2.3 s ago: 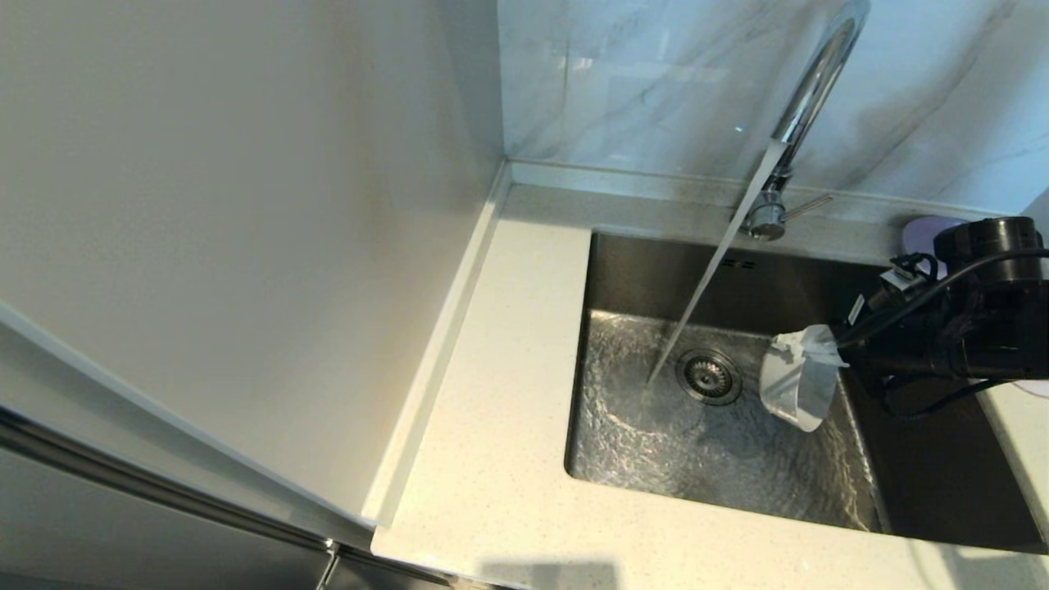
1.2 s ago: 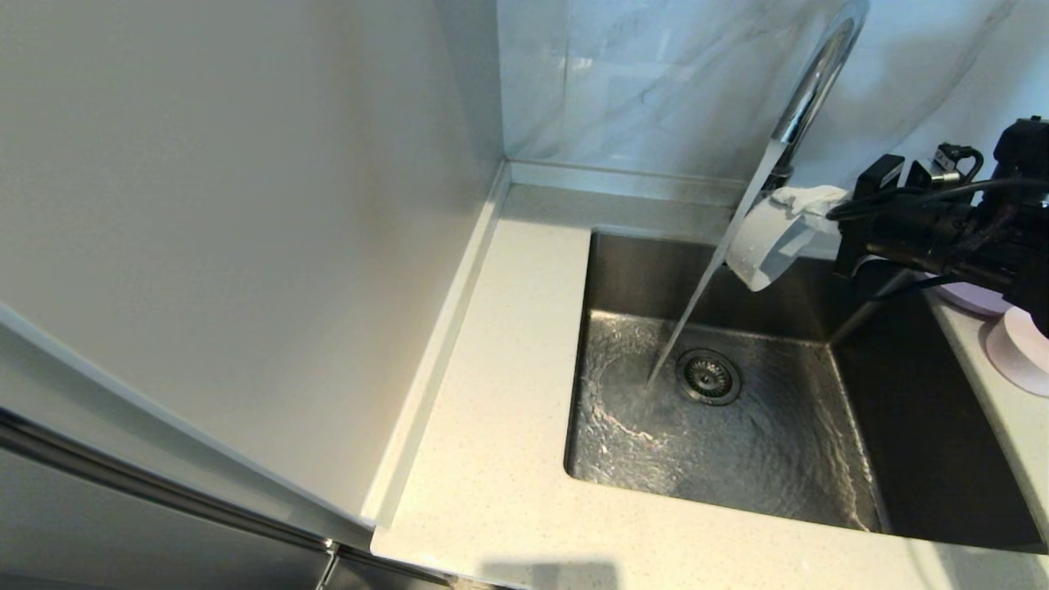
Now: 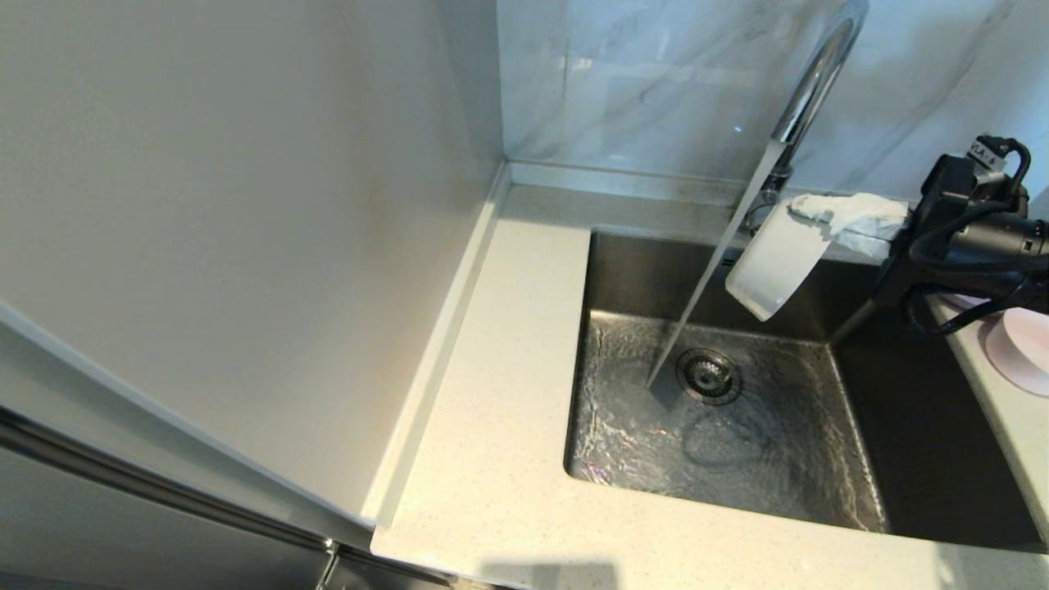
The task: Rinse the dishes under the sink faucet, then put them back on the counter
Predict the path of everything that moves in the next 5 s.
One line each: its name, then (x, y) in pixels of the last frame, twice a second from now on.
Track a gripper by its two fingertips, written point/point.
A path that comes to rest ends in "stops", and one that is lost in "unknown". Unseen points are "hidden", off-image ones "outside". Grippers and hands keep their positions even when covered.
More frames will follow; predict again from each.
white bowl: (779, 259) (750, 239) (737, 237) (764, 231) (845, 222) (942, 119) (941, 190) (1007, 58) (988, 125) (947, 158) (906, 192)
chrome faucet: (806, 111) (806, 111) (806, 111) (806, 111) (806, 111) (806, 111) (806, 111) (806, 111) (793, 108) (869, 131) (944, 154)
robot's right gripper: (789, 212)/(788, 214) (763, 187)/(762, 190) (747, 191)/(747, 194) (777, 188)/(777, 190) (864, 175)/(863, 178) (980, 58)/(977, 62) (983, 127)/(980, 130) outside outside (999, 114)/(997, 117) (879, 156)/(879, 158)

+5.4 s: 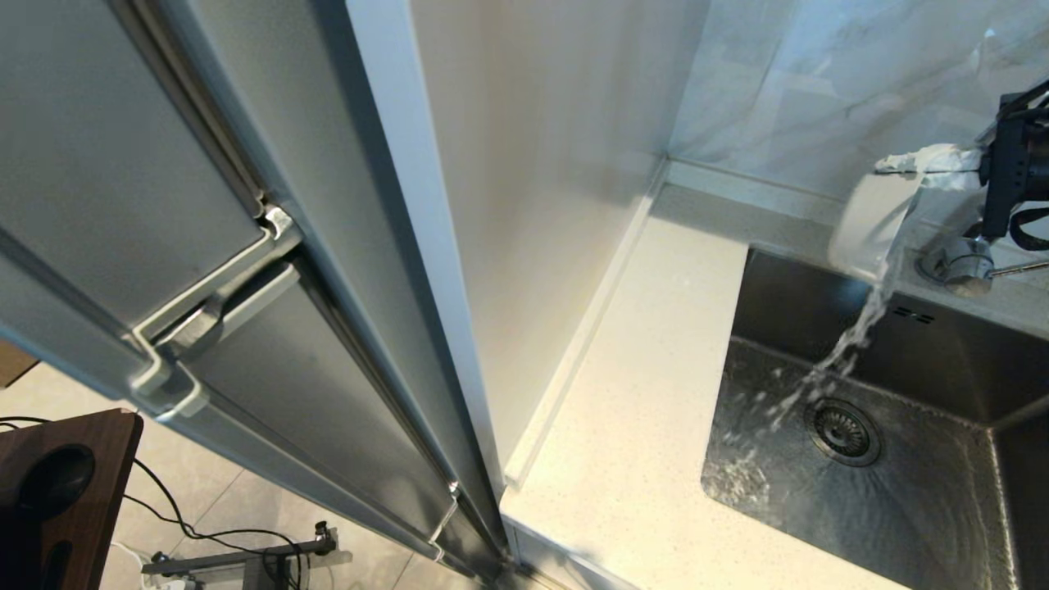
white bowl: (874, 220) (903, 218) (975, 220) (1012, 229) (1034, 234) hidden hidden hidden hidden hidden hidden
robot's right gripper: (879, 176)/(878, 178) (906, 169)/(906, 172) (986, 166)/(986, 169) (1025, 175)/(1024, 178) outside outside outside outside outside outside outside

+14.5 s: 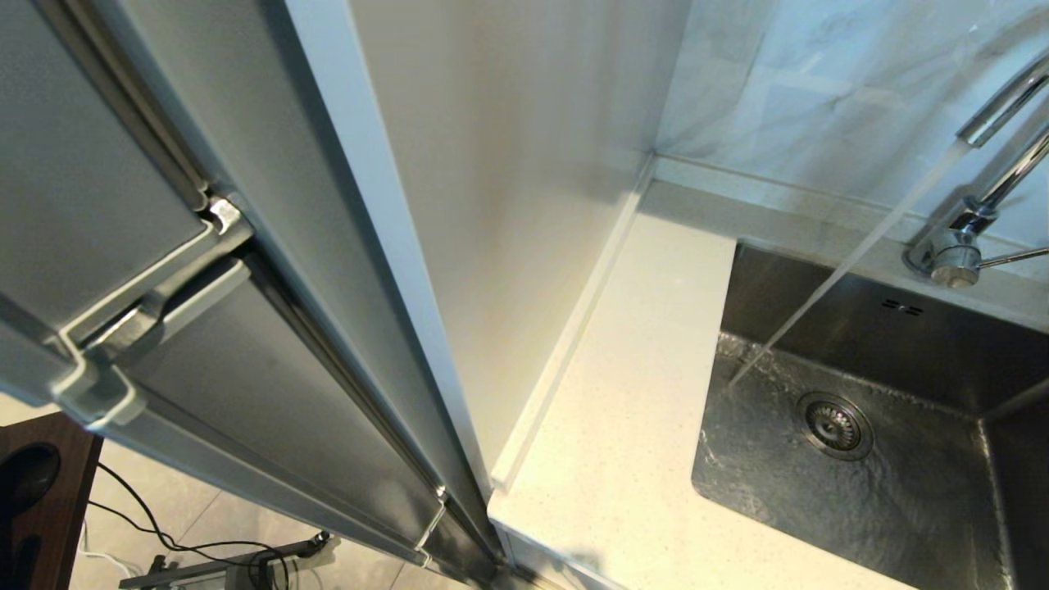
chrome faucet: (1003, 166) (1003, 166) (1003, 166) (992, 149) (990, 147) (985, 138) (982, 133) (979, 131) (961, 126) (879, 115) (797, 103)

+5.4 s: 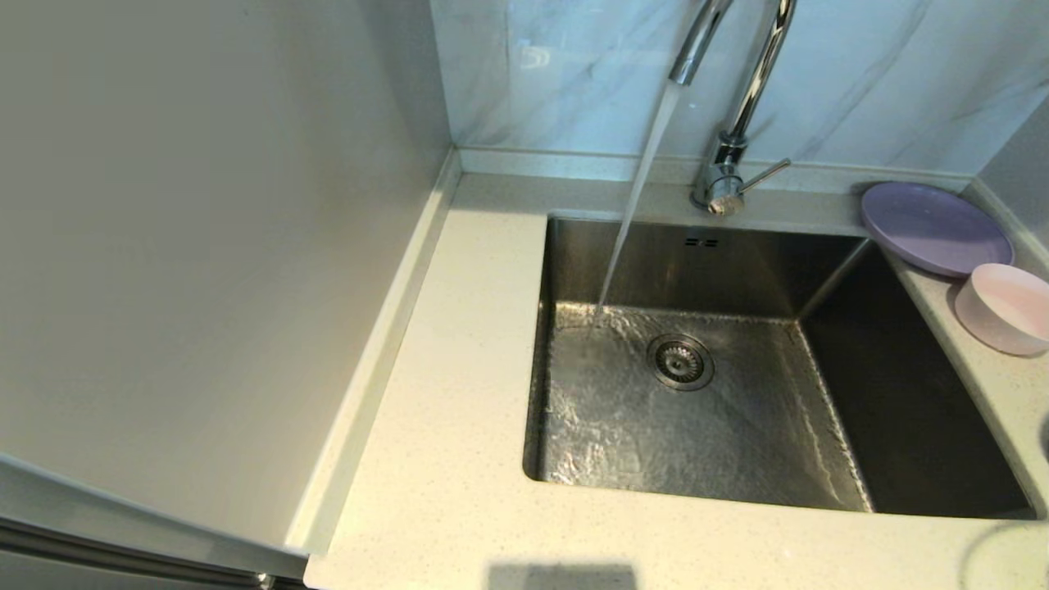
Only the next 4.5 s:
chrome faucet: (731, 93) (744, 89) (757, 85) (856, 79) (894, 84) (908, 87) stops

